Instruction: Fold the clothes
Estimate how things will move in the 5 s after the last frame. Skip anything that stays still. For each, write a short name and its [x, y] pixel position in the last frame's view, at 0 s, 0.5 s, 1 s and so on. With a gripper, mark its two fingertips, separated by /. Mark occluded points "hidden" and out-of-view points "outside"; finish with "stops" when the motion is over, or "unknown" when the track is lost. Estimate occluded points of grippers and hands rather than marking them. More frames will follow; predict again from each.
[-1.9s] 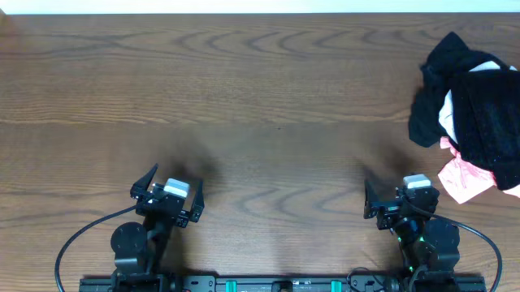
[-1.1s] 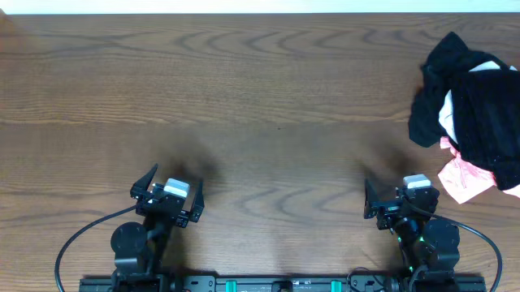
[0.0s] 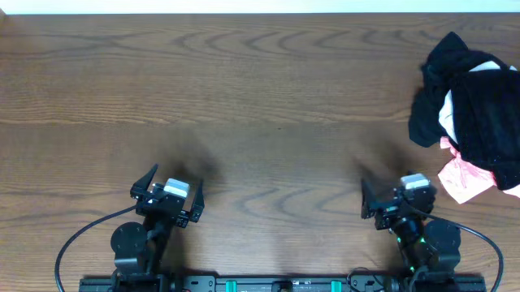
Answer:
black buttoned skirt: [491, 123] [491, 123] [491, 123] [491, 123] [490, 124] [441, 108] [320, 67] [266, 75] [280, 86] [286, 91] [286, 91]
robot's left gripper: [157, 165]/[199, 180] [157, 165]/[199, 180] [157, 165]/[199, 180] [157, 165]/[199, 180] [157, 165]/[199, 180] [157, 165]/[199, 180] [157, 165]/[199, 180] [157, 164]/[199, 180] [157, 165]/[199, 180] [157, 165]/[200, 180] [171, 165]/[211, 186]
robot's right gripper: [364, 181]/[406, 172] [355, 188]/[393, 177] [366, 145]/[410, 139] [445, 105]/[490, 125] [472, 120]/[508, 142] [498, 107]/[498, 107] outside [320, 46]/[327, 45] [355, 63]/[360, 62] [302, 121]/[329, 108] [298, 112]/[320, 100]

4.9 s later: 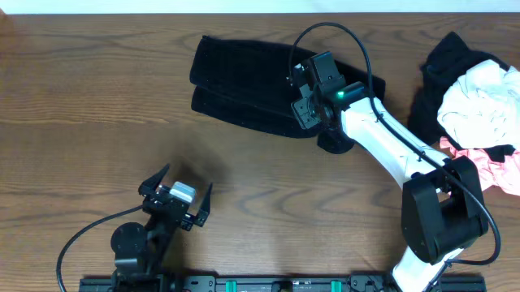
black buttoned skirt: [286, 91] [286, 91] [286, 100] [290, 120] [292, 130] stops
robot's left gripper: [169, 165]/[209, 185] [174, 166]/[213, 187] [177, 169]/[215, 189] [177, 169]/[215, 189] [192, 174]/[227, 197] [191, 179]/[222, 189] [166, 156]/[203, 144] [217, 158]/[244, 139] [232, 158]/[263, 164] [227, 145]/[264, 150] [247, 166]/[266, 134]
robot's right gripper: [299, 111]/[319, 100] [290, 124]/[313, 109] [312, 97]/[312, 97] [314, 99]/[314, 99] [313, 96]/[313, 96] [313, 97]/[313, 97] [317, 96]/[317, 96] [320, 95]/[320, 95] [321, 94]/[321, 94] [322, 96]/[322, 96] [324, 102]/[324, 102]

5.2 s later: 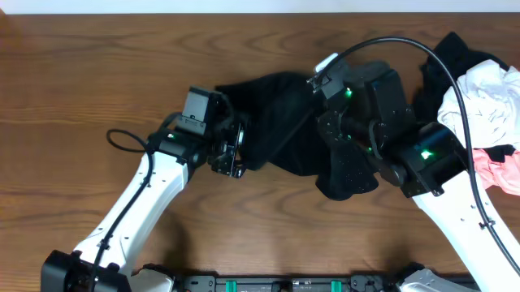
robot's left gripper: [250, 161]/[259, 124] [262, 167]/[268, 131] [277, 170]/[281, 144] [297, 140]/[298, 116] [288, 170]/[293, 141] [249, 189]/[263, 153] [240, 171]/[270, 155] [242, 138]/[277, 156] [261, 131]/[292, 158] [282, 132]/[301, 147] [273, 131]/[274, 132]
robot's right gripper: [324, 102]/[324, 102] [324, 102]/[324, 102] [324, 103]/[324, 103] [325, 103]/[325, 103] [324, 101]/[324, 101] [324, 101]/[324, 101] [324, 101]/[324, 101] [326, 100]/[326, 100] [329, 94]/[329, 94] [316, 94]/[316, 94] [324, 101]/[324, 101]

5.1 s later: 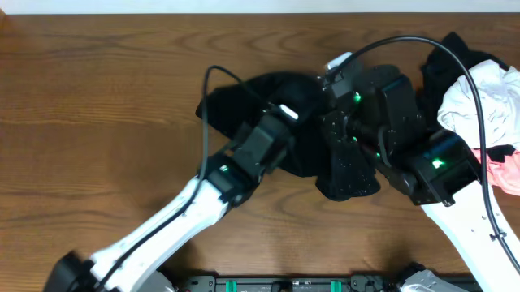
black buttoned skirt: [294, 131] [292, 145] [281, 156] [273, 157] [264, 158] [252, 150] [236, 134] [227, 127] stops
robot's left gripper: [268, 130]/[269, 131] [238, 124]/[238, 125] [222, 105]/[223, 106] [197, 122]/[198, 123] [184, 119]/[185, 120] [183, 68]/[184, 69] [135, 39]/[142, 40] [100, 56]/[138, 57] [108, 94]/[145, 93] [46, 93]/[104, 79] outside/[65, 115]
robot's right gripper: [327, 103]/[327, 103] [350, 118]/[350, 118] [351, 123]/[351, 123] [350, 138]/[350, 138] [345, 117]/[345, 117] [310, 85]/[310, 85] [332, 49]/[335, 47] [318, 83]/[334, 74] [289, 144]/[305, 130] [254, 160]/[266, 139] [280, 155]/[285, 148]

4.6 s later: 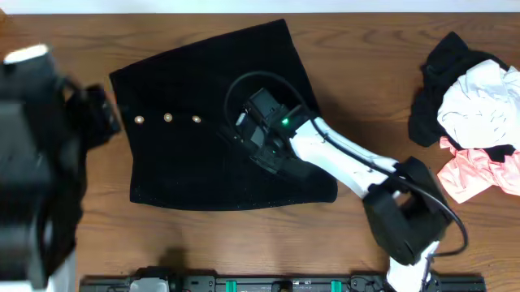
black buttoned skirt: [226, 127] [226, 127] [226, 127] [226, 126] [226, 125] [226, 123] [225, 121] [224, 120] [231, 123] [247, 128] [262, 131]
robot's left gripper: [22, 109]/[87, 90] outside/[70, 112] [31, 117]/[96, 98] [26, 121]/[93, 101] [25, 122]/[93, 101] [24, 123]/[93, 102] [25, 126]/[94, 105] [38, 120]/[103, 103] [37, 121]/[103, 103] [37, 121]/[103, 103] [47, 121]/[111, 104]
robot's right gripper: [264, 163]/[276, 142] [285, 149]/[288, 145] [306, 135]/[311, 128] [268, 170]/[279, 152] [282, 160]/[288, 152] [279, 102]/[280, 100] [321, 105]/[341, 84] [308, 164]/[332, 151] [326, 179]/[337, 176] [361, 186]/[361, 186] [374, 183]/[374, 183]

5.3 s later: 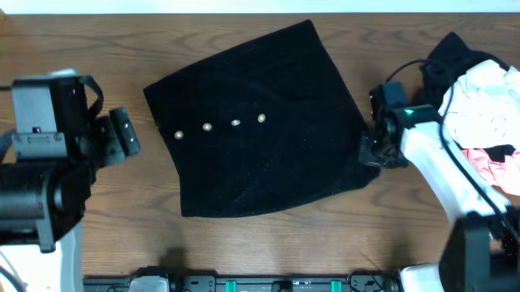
black buttoned skirt: [262, 128] [263, 130] [263, 130] [263, 130] [263, 131] [262, 132] [258, 133] [258, 133] [260, 135] [270, 147] [279, 159]
robot's left gripper: [53, 140]/[116, 123] [53, 208]/[111, 179] [147, 210]/[187, 193] [174, 216]/[210, 205] [186, 215]/[207, 209] [191, 213]/[193, 212] [185, 209]/[187, 208] [185, 209]/[186, 208] [185, 209]/[186, 208] [185, 208]/[187, 208] [180, 199]/[182, 199]
robot's right gripper: [368, 158]/[380, 160] [356, 148]/[385, 152] [353, 159]/[388, 163] [353, 160]/[388, 164] [354, 161]/[388, 164] [376, 161]/[409, 172] [357, 182]/[384, 193] [353, 188]/[374, 201] [360, 184]/[362, 185] [382, 191]/[382, 191] [401, 199]/[402, 199]

